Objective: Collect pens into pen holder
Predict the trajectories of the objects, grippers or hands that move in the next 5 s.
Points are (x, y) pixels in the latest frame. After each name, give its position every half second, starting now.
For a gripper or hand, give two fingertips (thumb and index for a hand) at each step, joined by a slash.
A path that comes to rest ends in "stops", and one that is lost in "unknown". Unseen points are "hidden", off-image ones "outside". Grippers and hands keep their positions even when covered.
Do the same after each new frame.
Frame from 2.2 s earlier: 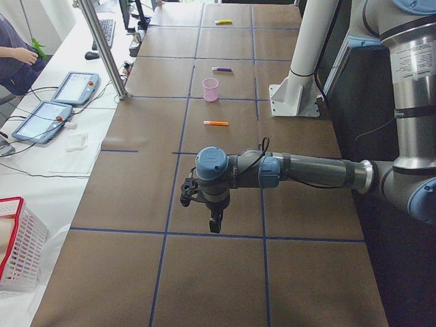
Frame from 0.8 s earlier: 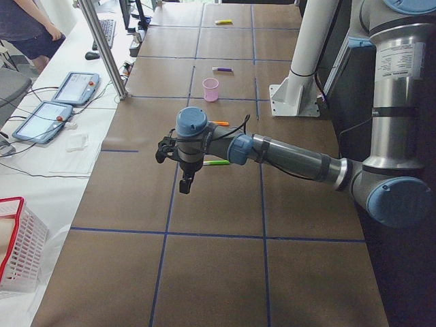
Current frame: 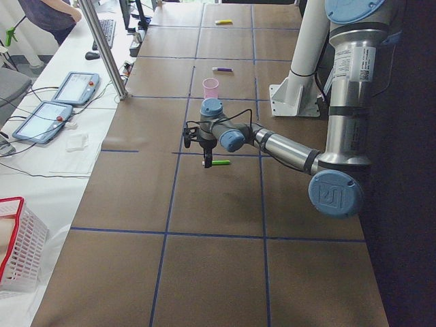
green pen: (216, 163) (216, 163) (216, 163) (216, 163) (216, 163) (212, 148) (208, 134) (204, 113) (199, 90) (198, 75) (203, 77)
robot's left gripper: (207, 167)/(206, 152) (211, 166)/(210, 152) (210, 168)/(209, 157) (210, 166)/(210, 161) (210, 166)/(210, 161) (210, 166)/(210, 162) (206, 147)/(206, 144) (190, 100)/(190, 97) (190, 77)/(190, 75) (191, 74)/(191, 71) (197, 78)/(197, 75)

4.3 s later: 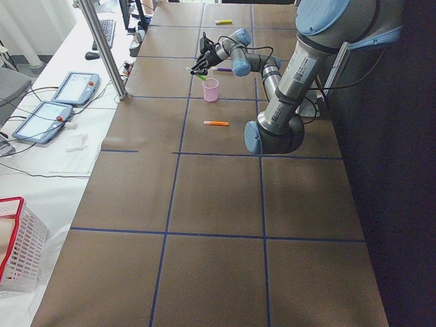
green pen: (196, 74) (201, 76) (207, 79) hidden hidden hidden hidden hidden hidden hidden hidden
robot's left gripper: (191, 74)/(191, 72) (194, 76)/(194, 74) (203, 80)/(203, 78) (206, 78)/(206, 72) (208, 80)/(210, 68) (210, 96)/(214, 86) stops
robot's right gripper: (225, 1)/outside (226, 1)/outside (226, 1)/outside (226, 1)/outside (226, 3)/outside (226, 6)/(225, 1) (222, 15)/(221, 10) (220, 22)/(219, 17) (221, 24)/(220, 19) stops

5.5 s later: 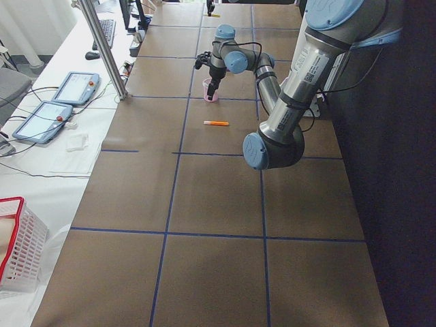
yellow pen: (212, 15) (202, 8) hidden hidden hidden hidden hidden hidden hidden hidden hidden
robot's left gripper: (210, 100)/(216, 90) (203, 107)/(211, 97) (202, 108)/(211, 98) (202, 109)/(211, 99) (202, 111)/(211, 100) (202, 111)/(211, 100) (202, 111)/(211, 100) (202, 111)/(211, 100) (203, 111)/(211, 100) (205, 114)/(210, 102) (206, 120)/(208, 108)
robot's right gripper: (209, 17)/(208, 16) (199, 10)/(198, 9) (191, 13)/(190, 12) (192, 32)/(192, 31) (200, 52)/(199, 51) (201, 63)/(200, 62) (203, 71)/(203, 69) (205, 75)/(204, 73) (206, 78)/(205, 73) (206, 79)/(203, 71) (198, 65)/(198, 57)

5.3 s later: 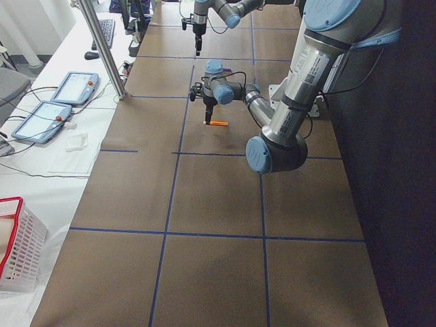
orange pen: (216, 123) (216, 123) (216, 123) (215, 121) (213, 113) (211, 106) (204, 91) (203, 82) (202, 73) (205, 73) (209, 73)
robot's left gripper: (208, 124)/(210, 113) (209, 126)/(211, 117) (209, 127)/(210, 120) (210, 127)/(211, 122) (211, 125)/(211, 123) (207, 112)/(208, 110) (195, 90)/(195, 87) (198, 78)/(197, 75) (197, 74)/(196, 71) (203, 76)/(204, 74) (206, 75)/(206, 73)

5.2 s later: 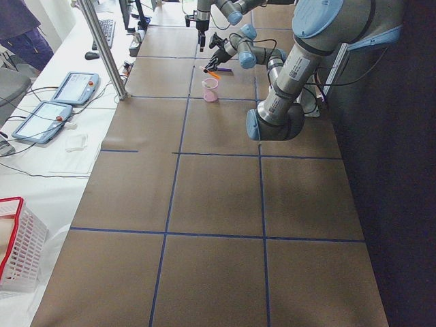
orange pen: (210, 73) (207, 74) (203, 75) (204, 78) (206, 81) (208, 84) stops
human hand: outside outside outside outside outside (55, 25)/(59, 30) (50, 27)/(54, 32) (45, 29)/(49, 35) (42, 31)/(46, 37) (41, 34)/(44, 39) (39, 36)/(43, 41)
robot's left gripper: (205, 73)/(205, 71) (200, 71)/(200, 69) (198, 74)/(198, 72) (197, 77)/(198, 74) (199, 77)/(202, 69) (204, 88)/(208, 79) (198, 100)/(204, 89) (196, 104)/(201, 92) stops
robot's right gripper: (201, 52)/(200, 45) (201, 52)/(199, 45) (201, 52)/(199, 44) (201, 52)/(199, 44) (201, 52)/(200, 45) (203, 54)/(202, 47) (207, 60)/(209, 52) (215, 69)/(216, 62) (218, 72)/(219, 66) stops

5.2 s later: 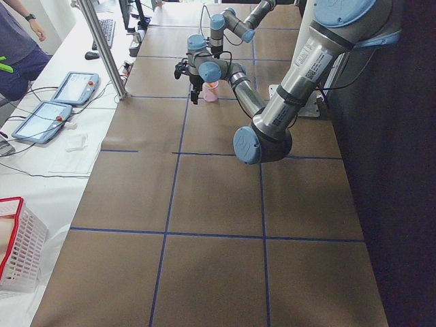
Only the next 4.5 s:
human hand: (39, 37)/(42, 42) (29, 43)/(33, 48) (27, 47)/(31, 51) (29, 46)/(33, 51) (29, 45)/(33, 49) (29, 44)/(32, 49) (29, 48)/(33, 53) outside outside outside
robot's left gripper: (196, 104)/(201, 92) (196, 105)/(201, 93) (197, 109)/(201, 96) (197, 109)/(201, 96) (197, 109)/(201, 96) (197, 108)/(201, 96) (197, 108)/(201, 96) (197, 108)/(201, 96) (196, 109)/(201, 97) (191, 114)/(196, 102)
robot's right gripper: (216, 70)/(216, 68) (207, 60)/(207, 59) (194, 47)/(194, 46) (192, 52)/(193, 51) (198, 63)/(199, 62) (200, 68)/(201, 67) (202, 72)/(203, 70) (204, 76)/(207, 69) (201, 70)/(204, 61) (196, 49)/(197, 42)

